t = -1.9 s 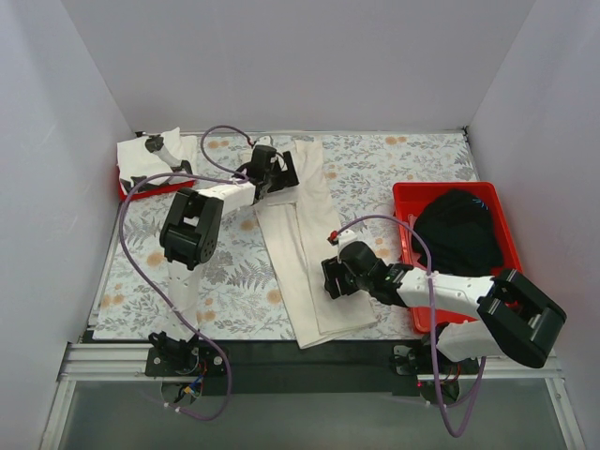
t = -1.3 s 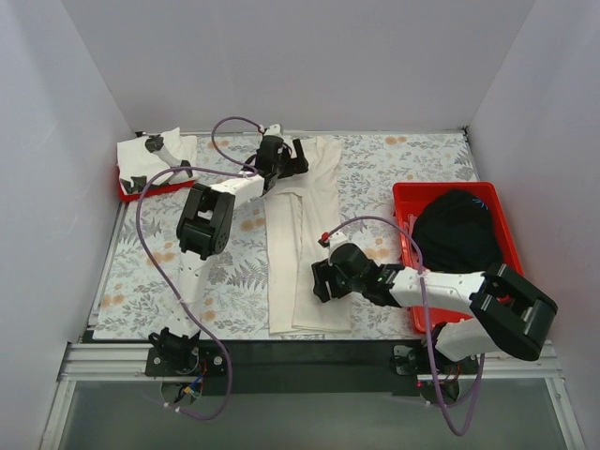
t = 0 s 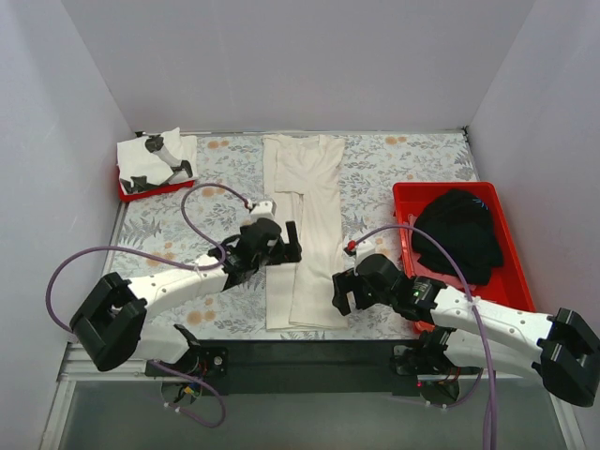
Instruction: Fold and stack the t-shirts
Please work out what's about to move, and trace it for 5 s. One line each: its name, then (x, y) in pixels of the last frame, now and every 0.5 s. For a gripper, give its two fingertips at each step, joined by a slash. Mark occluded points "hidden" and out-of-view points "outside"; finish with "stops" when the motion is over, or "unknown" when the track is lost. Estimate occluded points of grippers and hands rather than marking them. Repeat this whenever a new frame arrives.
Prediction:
cream t-shirt: (304, 231) (304, 231) (304, 231) (304, 231) (304, 231) (304, 232) (309, 245) (311, 247) (311, 235) (311, 223) (311, 216)
robot's left gripper: (269, 250)/(300, 248) (253, 295)/(284, 289) (253, 323)/(280, 319) (258, 327)/(277, 326) (264, 328)/(272, 327) (271, 327)/(275, 327) (277, 345)/(280, 345) (284, 346)/(287, 347) (284, 300)/(287, 300) (278, 255)/(281, 255) (279, 224)/(282, 224)
robot's right gripper: (333, 301)/(357, 289) (331, 316)/(354, 305) (329, 324)/(349, 315) (331, 328)/(347, 321) (339, 327)/(347, 324) (342, 326)/(344, 325) (350, 344)/(352, 342) (349, 344)/(351, 342) (346, 294)/(349, 292) (344, 251)/(347, 250) (345, 225)/(348, 224)

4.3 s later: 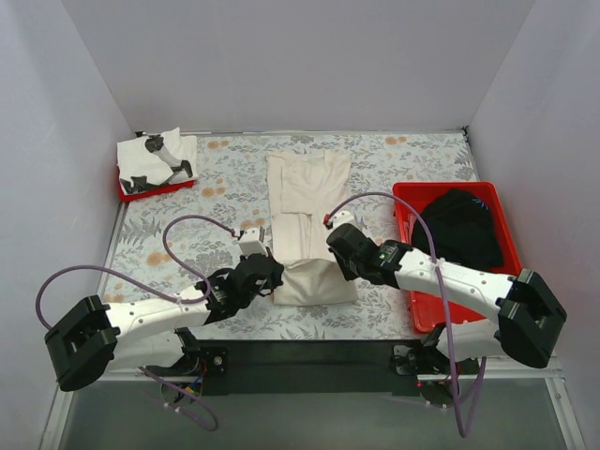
cream t-shirt: (311, 227) (311, 217) stops
robot's left gripper: (281, 266)/(284, 266) (276, 233)/(279, 233) (276, 220)/(279, 220) (255, 204)/(284, 198) (270, 229)/(299, 226) (261, 255)/(289, 250) (264, 271)/(289, 265) (268, 268)/(289, 261) (268, 269)/(287, 263) (271, 272)/(285, 268) (278, 276)/(281, 275)
robot's right gripper: (346, 265)/(348, 263) (345, 232)/(348, 231) (346, 220)/(349, 219) (344, 207)/(364, 199) (334, 231)/(355, 222) (341, 254)/(363, 246) (342, 272)/(363, 265) (344, 272)/(363, 267) (345, 270)/(358, 267) (346, 268)/(355, 266) (348, 270)/(350, 269)

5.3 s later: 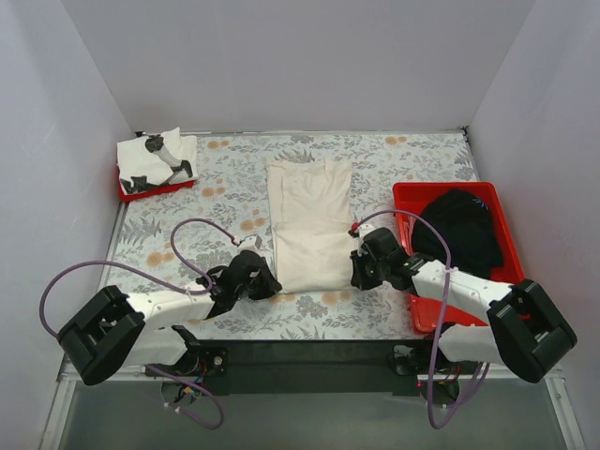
cream t-shirt: (312, 225) (314, 258) (319, 287) (311, 288) (312, 275) (315, 269) (316, 264) (316, 259) (316, 252) (315, 245) (315, 244)
robot's left gripper: (279, 288)/(281, 287) (281, 324)/(284, 324) (283, 353)/(286, 354) (285, 331)/(286, 331) (281, 288)/(283, 288) (284, 262)/(286, 262) (284, 243)/(287, 243) (277, 230)/(279, 230) (277, 223)/(280, 222) (246, 184)/(273, 174) (252, 232)/(277, 223)
robot's right gripper: (352, 282)/(354, 281) (352, 317)/(354, 316) (356, 350)/(357, 349) (341, 321)/(342, 319) (346, 282)/(348, 280) (344, 259)/(347, 257) (347, 244)/(349, 242) (351, 231)/(354, 230) (350, 223)/(352, 222) (357, 185)/(379, 180) (350, 227)/(368, 222)

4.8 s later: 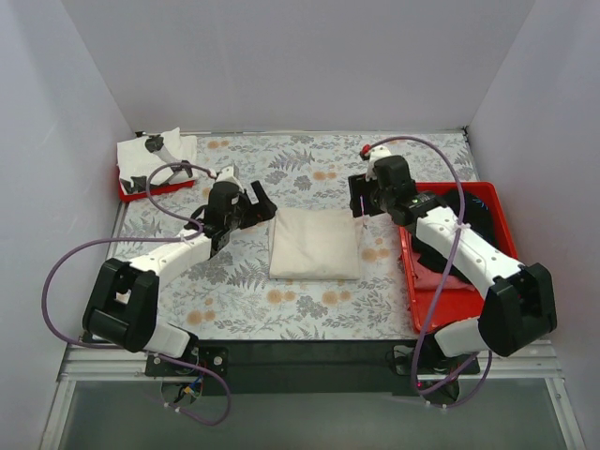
cream t-shirt: (315, 244) (315, 244) (315, 244) (314, 244) (310, 240) (290, 215) (259, 173) (202, 137) (169, 142) (163, 147) (157, 152)
robot's left gripper: (250, 215)/(275, 206) (258, 249)/(280, 240) (270, 247)/(290, 238) (289, 245)/(304, 239) (294, 243)/(297, 242) (270, 211)/(273, 211) (238, 170)/(242, 169) (199, 124)/(203, 124) (154, 127)/(158, 126) (136, 139)/(140, 138) (97, 148)/(127, 135)
robot's right gripper: (351, 204)/(372, 199) (352, 240)/(365, 237) (352, 250)/(360, 247) (346, 252)/(353, 250) (344, 252)/(351, 250) (339, 241)/(346, 239) (345, 243)/(360, 237) (346, 250)/(361, 244) stops

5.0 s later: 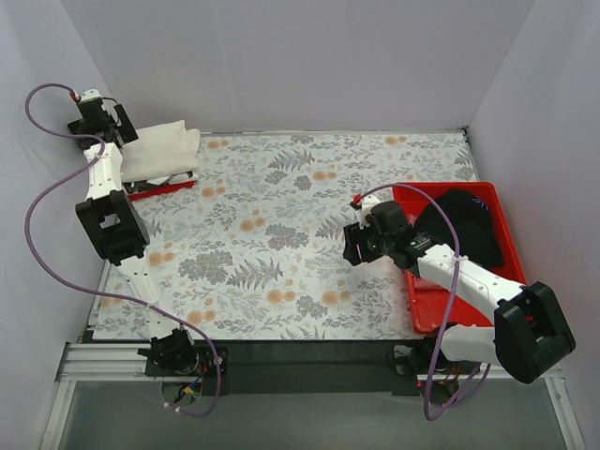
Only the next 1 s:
robot's left gripper: (97, 147)/(128, 135) (172, 137)/(205, 125) (227, 211)/(259, 202)
robot's right gripper: (344, 254)/(359, 247) (345, 251)/(361, 244) (350, 244)/(368, 236)

